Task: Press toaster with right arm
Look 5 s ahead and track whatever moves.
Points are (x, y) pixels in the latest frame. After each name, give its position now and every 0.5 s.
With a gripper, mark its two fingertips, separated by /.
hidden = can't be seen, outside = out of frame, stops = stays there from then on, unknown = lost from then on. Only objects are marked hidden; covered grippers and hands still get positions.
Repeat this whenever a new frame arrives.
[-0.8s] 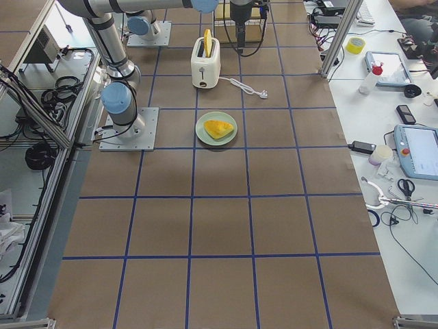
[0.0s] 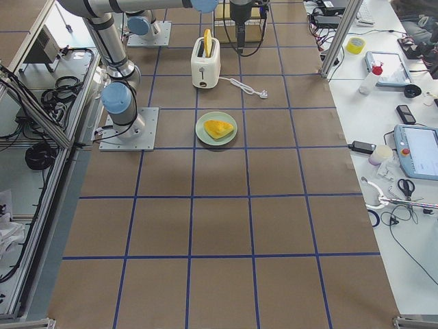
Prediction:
black robot gripper: (240, 53)/(240, 53) (219, 51)/(219, 51) (209, 55)/(209, 55) (205, 62)/(205, 62) (202, 69)/(202, 69) (201, 70)/(201, 70) (200, 71)/(200, 71) (199, 72)/(199, 72) (199, 74)/(199, 74) (199, 77)/(199, 77) (199, 80)/(199, 80)

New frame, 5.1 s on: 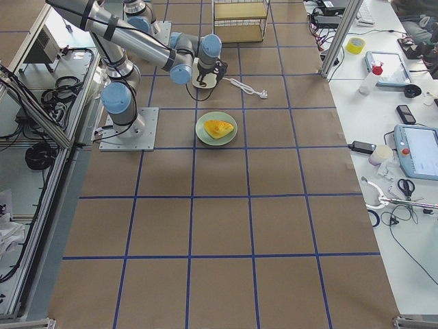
black robot gripper: (199, 81)/(199, 81) (202, 85)/(202, 85) (206, 88)/(206, 88) (221, 76)/(221, 76) (233, 67)/(233, 67) (239, 60)/(239, 60) (241, 56)/(241, 56) stops

